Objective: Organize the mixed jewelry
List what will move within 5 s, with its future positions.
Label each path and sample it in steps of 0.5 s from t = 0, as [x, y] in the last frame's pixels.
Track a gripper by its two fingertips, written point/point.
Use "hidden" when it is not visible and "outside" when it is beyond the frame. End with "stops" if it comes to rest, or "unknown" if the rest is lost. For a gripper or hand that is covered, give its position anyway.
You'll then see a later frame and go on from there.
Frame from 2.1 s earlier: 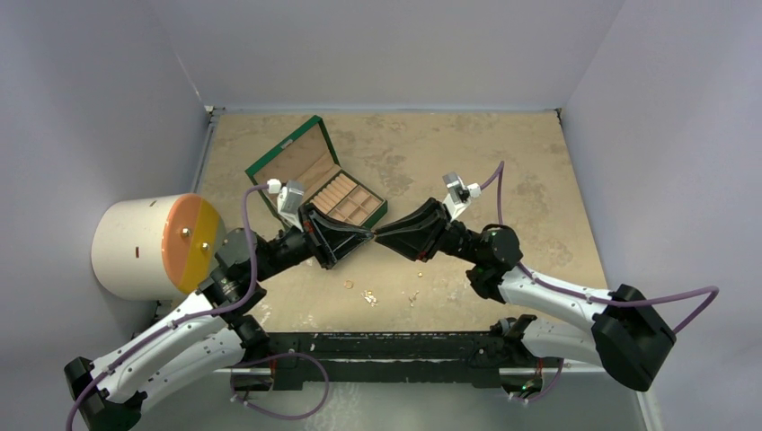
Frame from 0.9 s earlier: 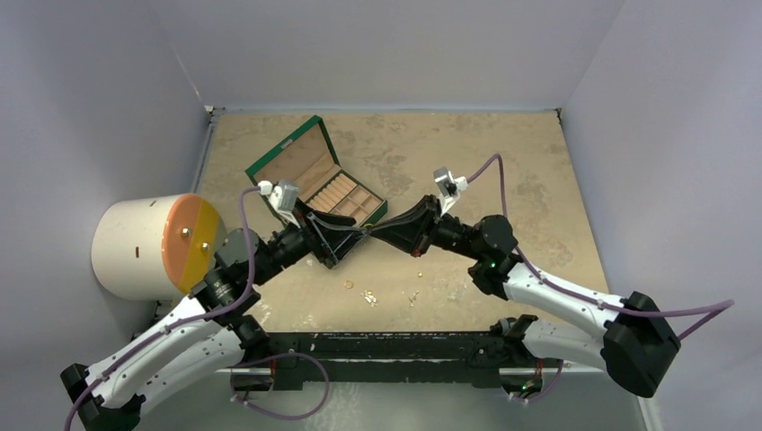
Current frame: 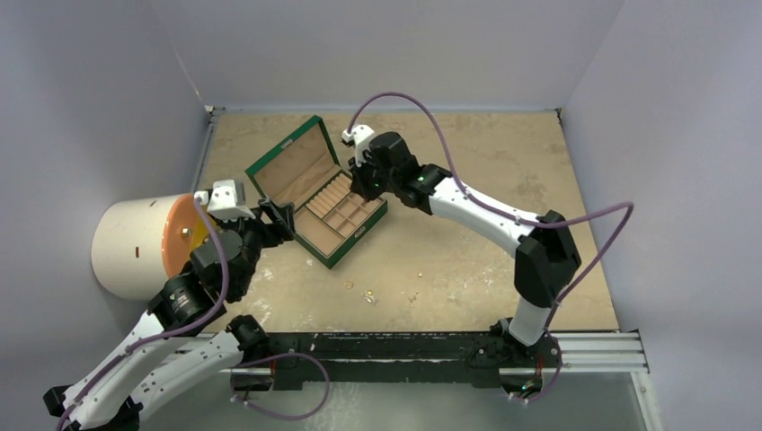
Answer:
robot's left gripper: [262, 206]/[292, 203] [249, 209]/[279, 203] stops
robot's right gripper: [353, 187]/[353, 187] [346, 190]/[346, 190] [338, 189]/[338, 189] [332, 192]/[332, 192] [334, 192]/[334, 192] [336, 194]/[336, 194] [335, 194]/[335, 194] [332, 196]/[337, 191] [335, 192]/[343, 186] [334, 187]/[334, 187] [337, 195]/[337, 195]

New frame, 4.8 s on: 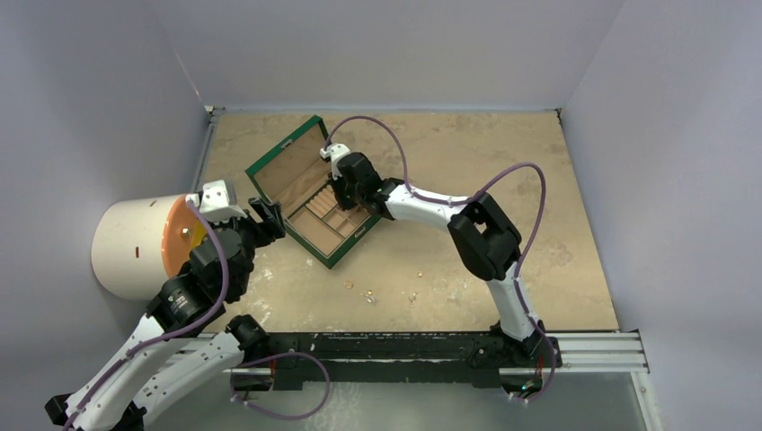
robot's right gripper: [337, 196]/[337, 196] [339, 192]/[339, 192] [338, 191]/[338, 191] [336, 191]/[336, 191] [334, 188]/[334, 188] [349, 193]/[350, 193] [354, 230]/[360, 227] [343, 276]/[352, 271] [349, 281]/[359, 277] [346, 281]/[352, 278] [348, 282]/[351, 280]

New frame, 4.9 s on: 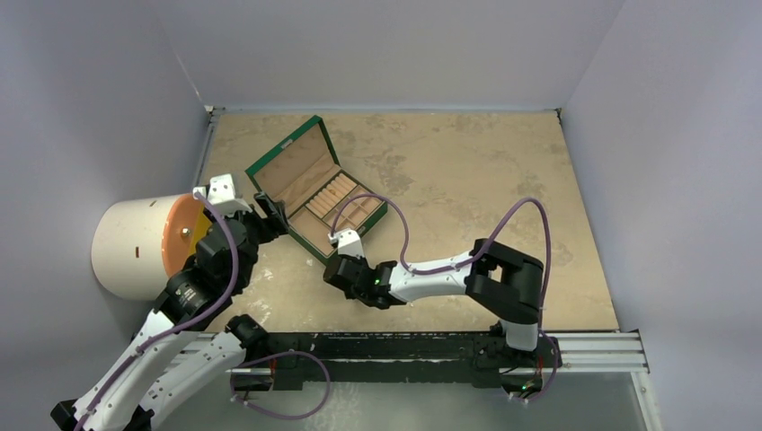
robot's left gripper: [252, 206]/[281, 200] [252, 206]/[281, 200] [258, 206]/[287, 201] [289, 214]/[314, 209] [352, 242]/[366, 240] [367, 244]/[374, 242] [370, 245]/[373, 244] [372, 245]/[372, 244] [368, 247]/[369, 247] [367, 252]/[368, 252] [373, 248]/[373, 249]
robot's right gripper: [348, 282]/[351, 280] [351, 283]/[351, 283] [355, 286]/[355, 286] [358, 269]/[358, 269] [375, 248]/[375, 248] [379, 244]/[379, 244] [377, 242]/[377, 242] [375, 241]/[375, 241] [378, 232]/[385, 229] [381, 244]/[388, 235] [378, 264]/[377, 253]

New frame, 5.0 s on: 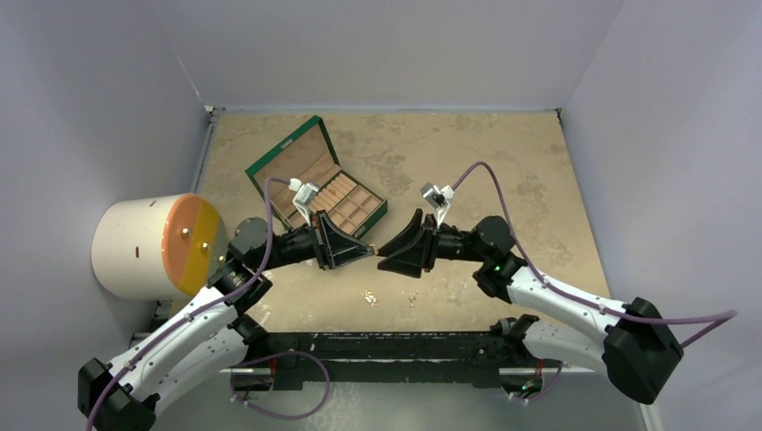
robot's left gripper: [373, 248]/[373, 249] [373, 249]/[373, 249] [373, 249]/[373, 250] [373, 250]/[373, 251] [373, 250]/[373, 250] [357, 235]/[366, 244] [318, 213]/[340, 223] [275, 210]/[305, 209] [273, 217]/[303, 216] stops
robot's right gripper: [378, 263]/[377, 253] [378, 258]/[376, 250] [377, 255]/[376, 249] [377, 252]/[376, 248] [375, 249]/[375, 249] [375, 236]/[375, 236] [364, 187]/[364, 187] [348, 175]/[348, 175] [341, 184]/[341, 184] [332, 190]/[332, 190] [327, 194]/[327, 194]

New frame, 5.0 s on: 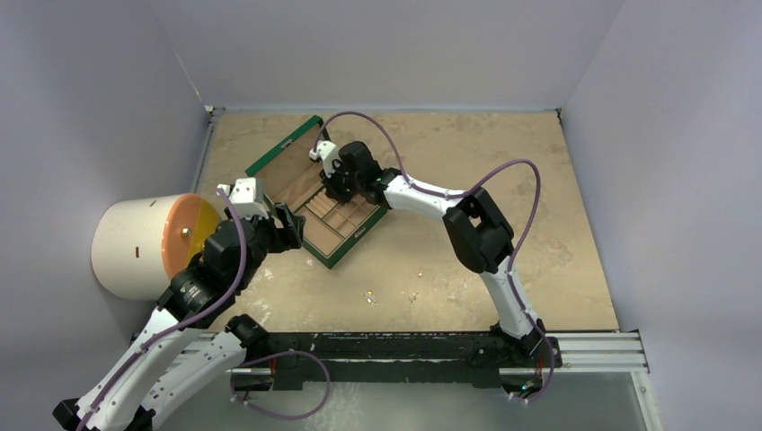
gold ring: hidden hidden hidden hidden [339, 188] [339, 188] [339, 188] [339, 188] [339, 188] [368, 184] [408, 185]
gold ring: hidden hidden hidden hidden [333, 192] [333, 192] [333, 192] [333, 192] [333, 192] [361, 186] [402, 185]
green jewelry box: [317, 192] [317, 192] [317, 192] [317, 192] [317, 192] [317, 192] [317, 192] [317, 192] [317, 192] [346, 183] [390, 178]
robot's right gripper: [328, 194]/[328, 194] [329, 195]/[329, 195] [330, 196]/[330, 196] [330, 194]/[335, 189] [343, 177]/[350, 171] [368, 183]/[376, 178] [364, 192]/[372, 187] [363, 190]/[367, 187] [365, 189]/[367, 188] [393, 191]/[395, 191] [434, 204]/[436, 204]

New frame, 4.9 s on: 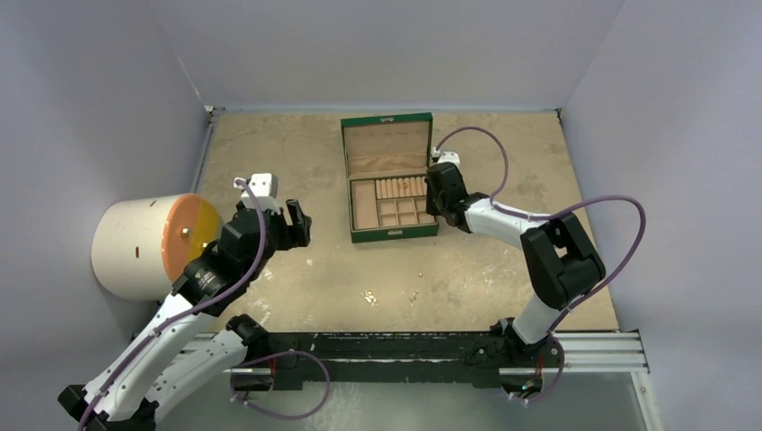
robot's left gripper: [280, 218]/[309, 218] [288, 216]/[317, 217] [297, 203]/[325, 204] stops
robot's right gripper: [431, 202]/[433, 202] [432, 203]/[442, 202] [425, 199]/[439, 197] [414, 255]/[423, 252] [413, 267]/[419, 265] [417, 268]/[419, 268] [418, 261]/[418, 261] [427, 218]/[427, 218] [435, 201]/[435, 201] [428, 196]/[428, 196] [429, 198]/[429, 198]

